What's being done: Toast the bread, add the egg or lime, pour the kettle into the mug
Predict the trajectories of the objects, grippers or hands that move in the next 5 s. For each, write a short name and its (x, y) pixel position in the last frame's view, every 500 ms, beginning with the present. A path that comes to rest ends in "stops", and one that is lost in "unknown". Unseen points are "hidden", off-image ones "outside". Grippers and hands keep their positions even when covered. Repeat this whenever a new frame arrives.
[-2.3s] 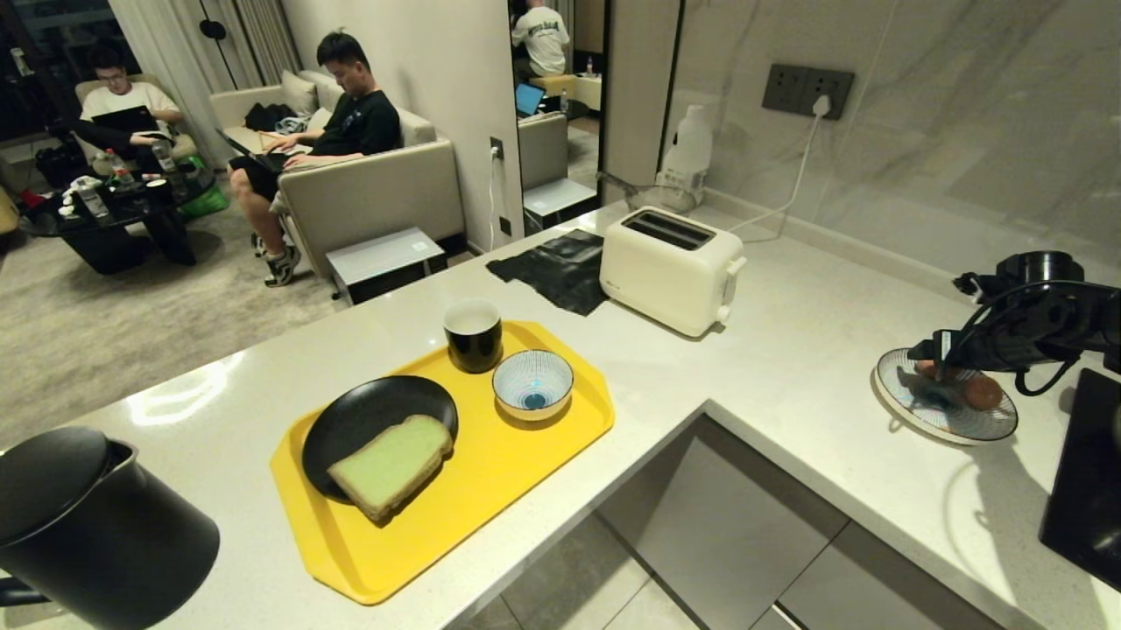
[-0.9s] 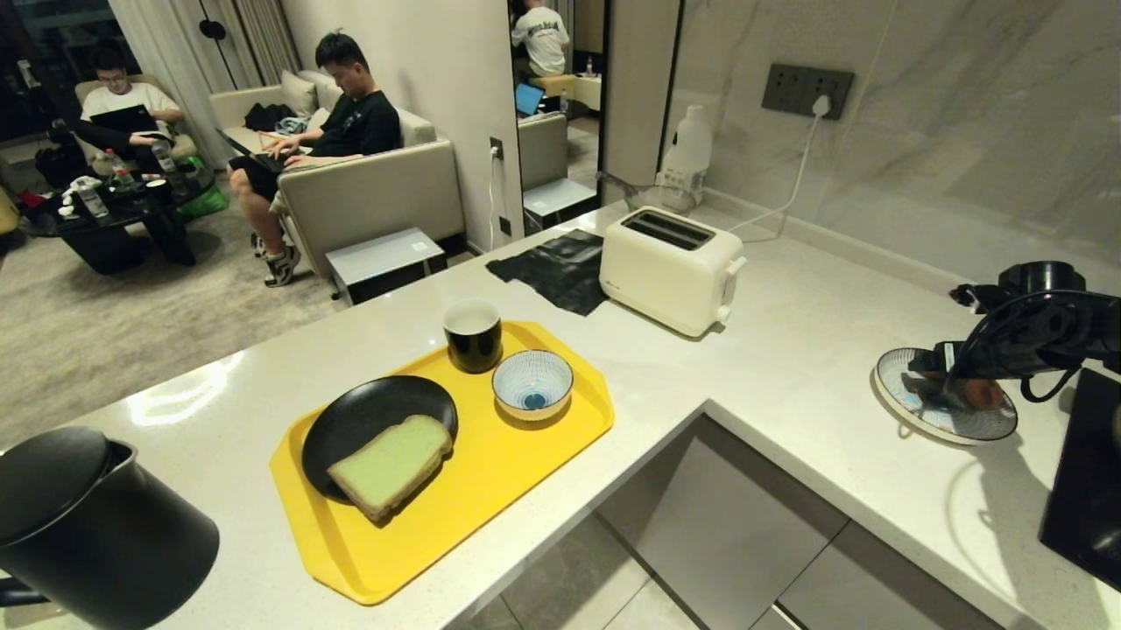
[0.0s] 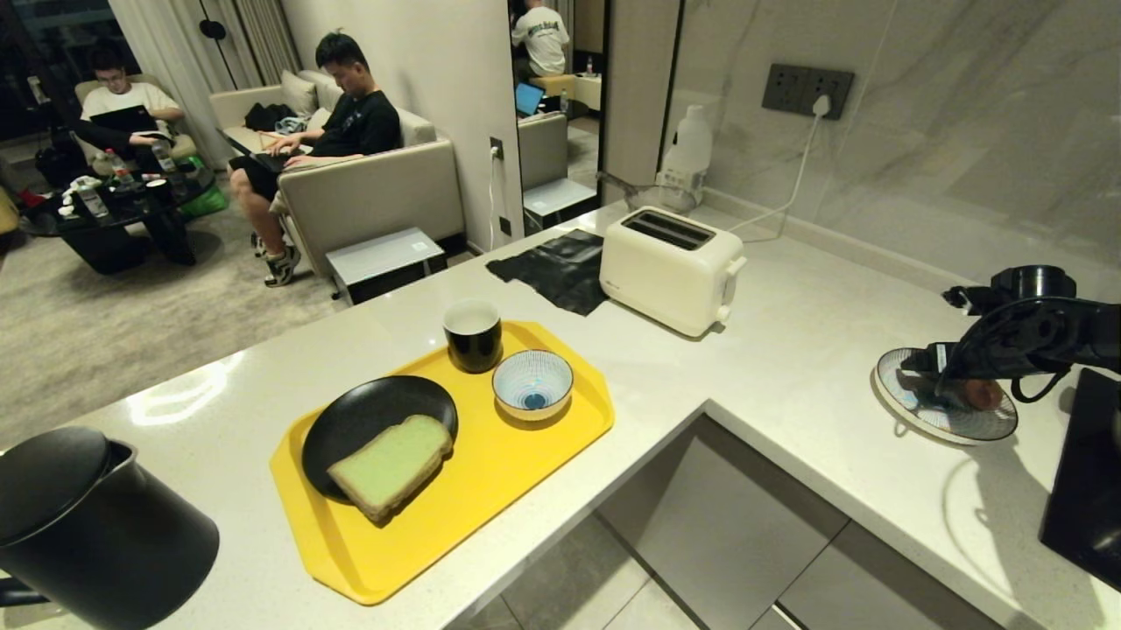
brown egg: (934, 367) (935, 365) (939, 362) (938, 357) (943, 360) (938, 372) (928, 376) (917, 371) stops
robot's right gripper: (950, 366) (949, 367) (948, 366) (948, 367) (948, 359) (970, 347) (979, 346) (997, 373) (1032, 380) (1024, 364) (977, 318)

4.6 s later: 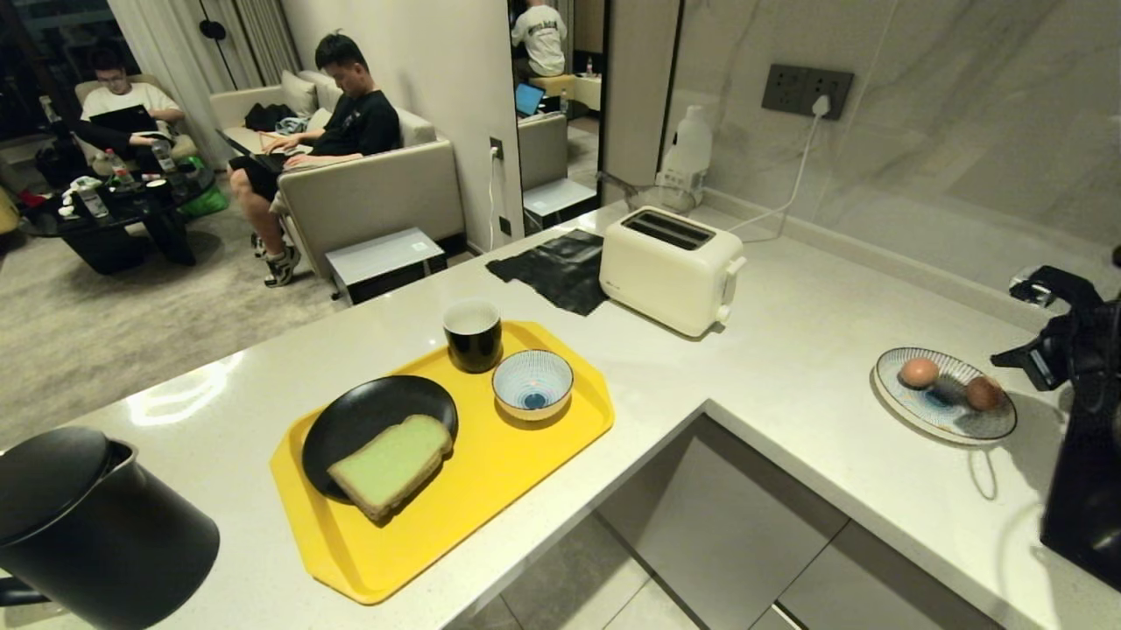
robot's right gripper: (1012, 360) (985, 315) (1006, 315) (991, 322) (940, 336) (939, 353) (934, 355) (933, 360) (936, 368) (930, 366) (926, 362)

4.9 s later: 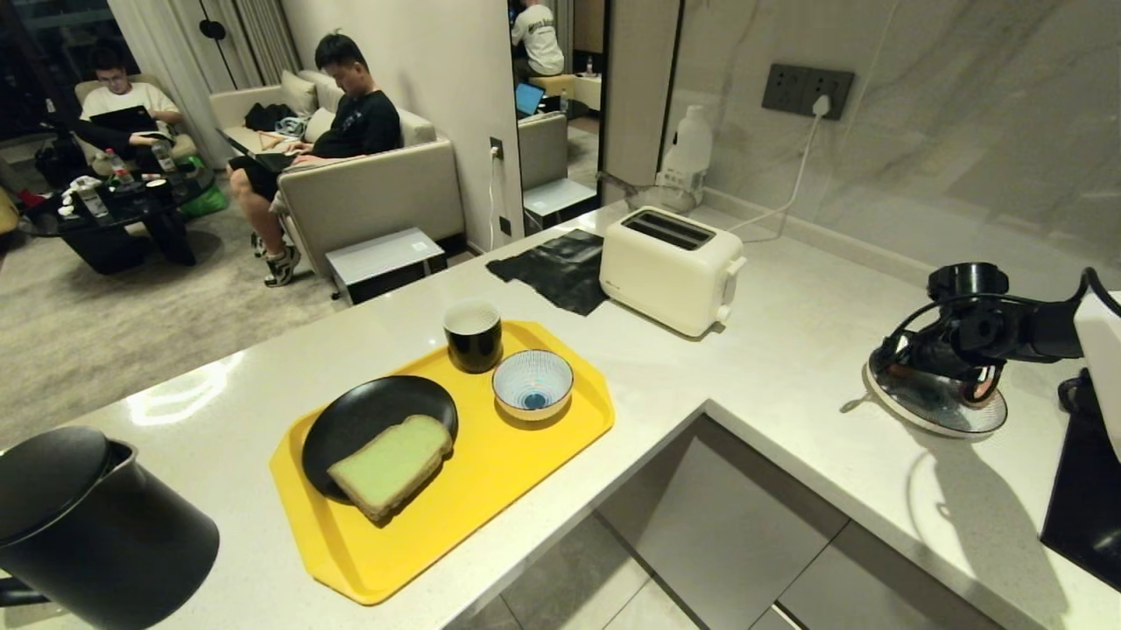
brown egg: (902, 364) (915, 365) (928, 366) (941, 368) stops
robot's right gripper: (927, 361) (921, 366) (918, 369) (929, 369) (958, 362) (979, 362) (977, 367) (978, 363) (977, 375) (964, 380) (962, 381)

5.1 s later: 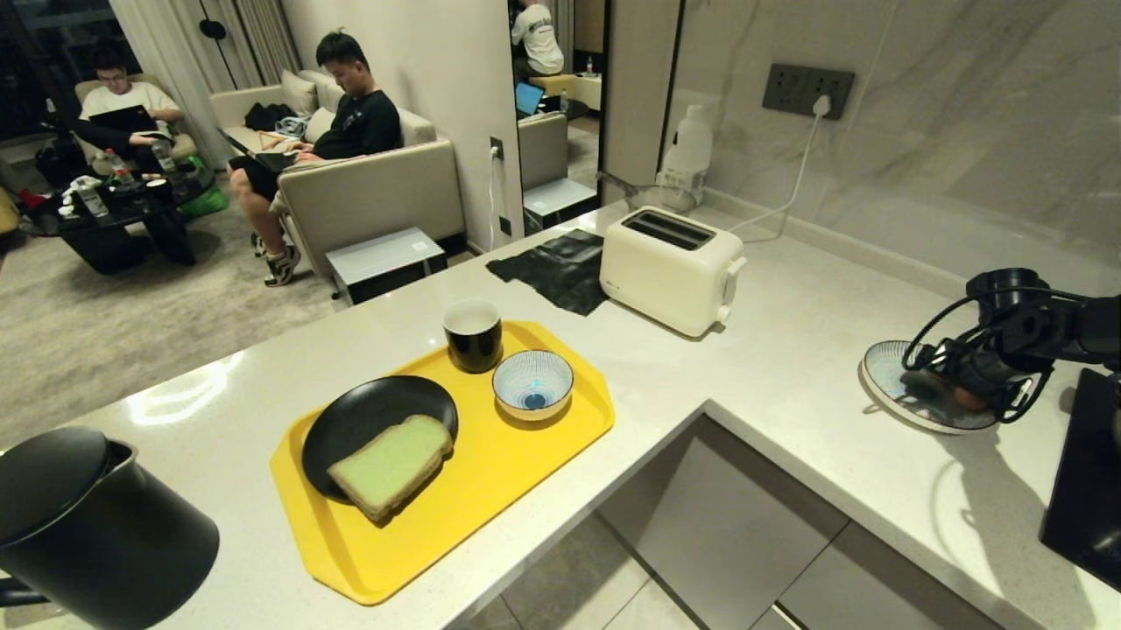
brown egg: (976, 394) (977, 393) (970, 389) (969, 388) (978, 370) (1013, 305) (1024, 220) (1018, 238) (1043, 243) (1033, 272) (1027, 280)
robot's right gripper: (962, 383) (969, 383) (969, 384) (970, 386) (977, 374) (1021, 309) (1031, 220) (1038, 237) (1057, 243) (1044, 277) (1042, 279)

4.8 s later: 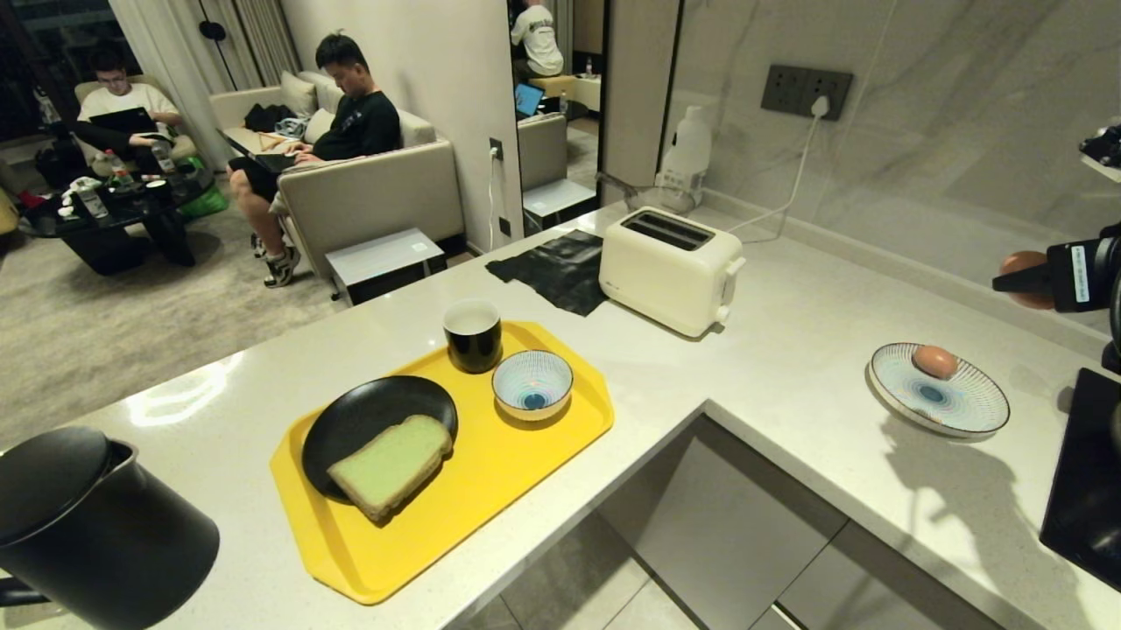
brown egg: (1030, 280) (1023, 280) (1013, 274) (1001, 274) (992, 287) (985, 282) (970, 282) (947, 278) (928, 276) (876, 285) (790, 282)
brown egg: (935, 360) (935, 360) (912, 341) (893, 323) (931, 334) (1034, 374) (1068, 389) stops
blue and white patterned plate: (939, 390) (939, 390) (913, 368) (893, 348) (932, 359) (1033, 401) (1068, 417) stops
robot's right gripper: (1044, 279) (1037, 280) (1022, 267) (1011, 277) (1004, 288) (1001, 284) (977, 282) (966, 284) (934, 274) (895, 285) (796, 282)

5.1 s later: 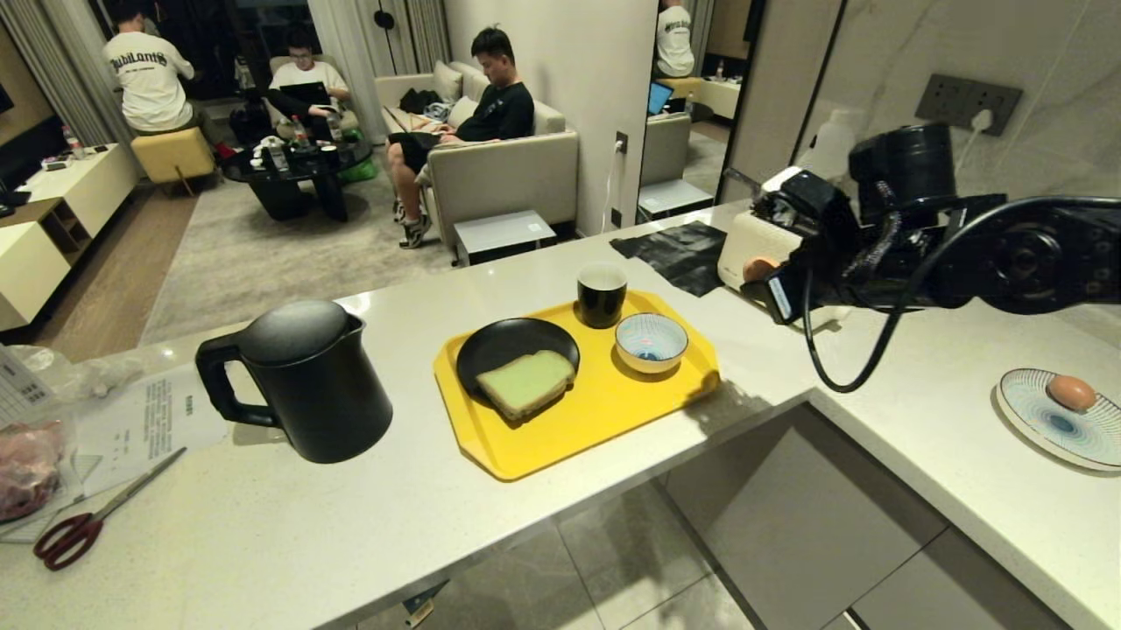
brown egg: (765, 280) (737, 273) (706, 302) (680, 322) (655, 326) (650, 320) (650, 323) (654, 329) (656, 333) (658, 325) (665, 301)
robot's right gripper: (777, 277) (749, 276) (717, 304) (689, 316) (665, 325) (657, 321) (659, 329) (661, 337) (663, 339) (665, 331) (672, 306)

